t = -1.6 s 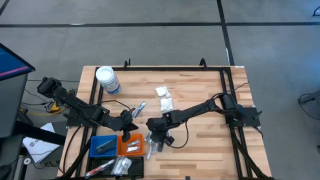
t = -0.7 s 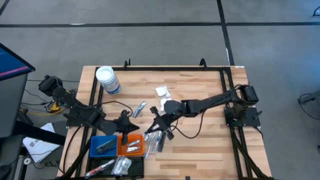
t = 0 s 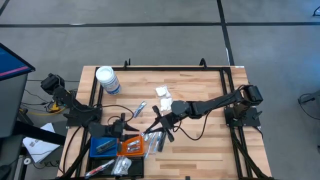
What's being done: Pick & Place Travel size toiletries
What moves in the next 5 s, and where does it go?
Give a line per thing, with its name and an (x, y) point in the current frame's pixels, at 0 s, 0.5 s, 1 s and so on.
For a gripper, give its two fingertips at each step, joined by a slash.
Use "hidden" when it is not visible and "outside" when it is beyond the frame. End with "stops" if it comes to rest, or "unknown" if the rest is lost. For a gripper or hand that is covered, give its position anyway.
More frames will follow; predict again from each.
silver nail clipper: (144, 133) (143, 130) (142, 128) (140, 127) (138, 128) (130, 135) (129, 139) stops
robot's left gripper: (140, 131)/(140, 134) (145, 123)/(146, 133) (145, 123)/(145, 134) (145, 124)/(145, 129) (141, 126)/(141, 128) (138, 136)/(138, 138) (130, 143)/(131, 144) (129, 143)/(130, 144) (131, 140)/(131, 143) (132, 136)/(133, 142) (137, 124)/(138, 131)
robot's right gripper: (147, 134)/(147, 132) (145, 129)/(145, 128) (145, 127)/(145, 125) (145, 126)/(145, 125) (147, 127)/(145, 120) (153, 127)/(150, 118) (158, 127)/(155, 118) (159, 127)/(156, 118) (159, 127)/(156, 118) (165, 133)/(160, 126) (178, 129)/(172, 121)

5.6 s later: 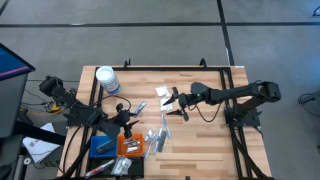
wrapped light blue toiletry: (158, 139) (158, 139) (158, 139) (158, 139) (158, 139) (158, 139) (158, 140) (159, 141) (163, 139) (168, 135) (173, 132)
wrapped black comb: (162, 141) (162, 141) (162, 141) (162, 141) (162, 141) (162, 141) (162, 142) (162, 142) (166, 139) (173, 134) (178, 130)
robot's left gripper: (137, 115)/(139, 120) (136, 116)/(138, 121) (137, 122)/(138, 128) (137, 125)/(138, 131) (137, 125)/(137, 131) (137, 126)/(138, 132) (137, 126)/(138, 132) stops
robot's right gripper: (166, 114)/(163, 106) (165, 124)/(164, 118) (168, 131)/(168, 126) (169, 124)/(172, 119) (167, 126)/(170, 121) (164, 123)/(167, 118) (164, 129)/(166, 123) (162, 131)/(165, 125) (165, 127)/(167, 125) (170, 120)/(170, 119) (169, 120)/(169, 120)

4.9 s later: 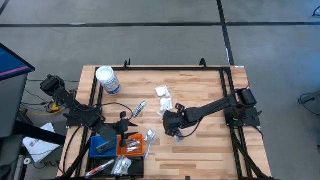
wrapped blue toothbrush: (168, 121) (165, 123) (165, 125) (165, 125) (165, 124) (165, 124) (164, 124) (156, 127) (146, 124) (128, 120) (133, 125)
robot's left gripper: (138, 127)/(138, 132) (153, 124)/(153, 130) (162, 124)/(161, 129) (162, 124)/(160, 129) (162, 122)/(160, 127) (161, 121)/(160, 125) (160, 123)/(160, 123) (148, 125)/(148, 126) (140, 124)/(140, 125) (130, 118)/(130, 118) (144, 126)/(144, 127)
robot's right gripper: (169, 119)/(169, 118) (167, 123)/(167, 122) (169, 125)/(169, 125) (167, 126)/(167, 125) (166, 125)/(166, 124) (164, 125)/(165, 124) (164, 125)/(165, 124) (164, 130)/(164, 127) (164, 127)/(165, 124) (181, 123)/(181, 119) (162, 125)/(162, 121)

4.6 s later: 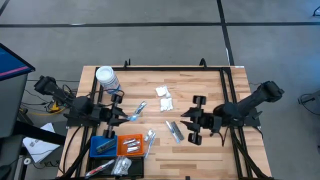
wrapped blue toothbrush: (125, 119) (135, 127) (137, 129) (142, 125) (142, 125) (145, 123) (147, 122) (149, 116) (145, 116) stops
robot's left gripper: (131, 117)/(130, 118) (142, 127)/(142, 128) (142, 129)/(142, 130) (146, 126)/(146, 126) (147, 125)/(146, 126) (148, 122)/(148, 123) (149, 122)/(148, 123) (152, 115)/(151, 121) (145, 113)/(145, 120) (145, 111)/(145, 118) (145, 106)/(146, 113)
robot's right gripper: (181, 121)/(181, 117) (160, 127)/(160, 123) (151, 133)/(151, 122) (148, 133)/(148, 122) (147, 126)/(147, 119) (147, 127)/(146, 119) (146, 122)/(146, 121) (146, 116)/(146, 115) stops

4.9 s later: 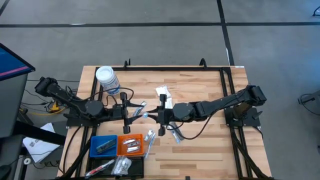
wrapped blue toothbrush: (146, 115) (146, 115) (145, 115) (143, 114) (133, 115) (111, 145) (96, 161) (94, 163) (95, 163) (96, 164) (98, 164)
robot's left gripper: (145, 105)/(146, 113) (148, 109)/(148, 116) (149, 111)/(149, 116) (149, 113)/(149, 114) (140, 107)/(140, 108) (119, 145)/(119, 145) (99, 159)/(99, 159) (97, 160)/(97, 160) (102, 165)/(102, 165) (103, 163)/(103, 163) (98, 163)/(100, 167)
robot's right gripper: (144, 114)/(144, 113) (144, 114)/(144, 113) (144, 114)/(145, 113) (144, 115)/(145, 111) (153, 120)/(153, 109) (158, 113)/(159, 102) stops

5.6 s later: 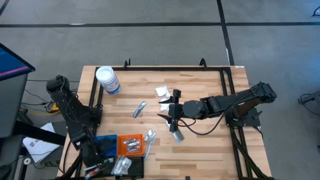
robot's left gripper: (103, 162)/(104, 163) (104, 167)/(104, 167) (102, 165)/(102, 165) (100, 159)/(100, 159) (99, 161)/(99, 161) (100, 157)/(100, 157) (115, 146)/(115, 146) (126, 125)/(126, 125) (137, 111)/(137, 111) (143, 113)/(143, 113) (143, 113)/(143, 113)
robot's right gripper: (158, 114)/(159, 103) (158, 114)/(159, 103) (158, 114)/(159, 103) (158, 114)/(159, 103) (158, 114)/(159, 103) (158, 114)/(159, 104) (164, 111)/(165, 101) (173, 95)/(176, 87) (174, 95)/(178, 86) (169, 89)/(172, 85) (171, 94)/(173, 90)

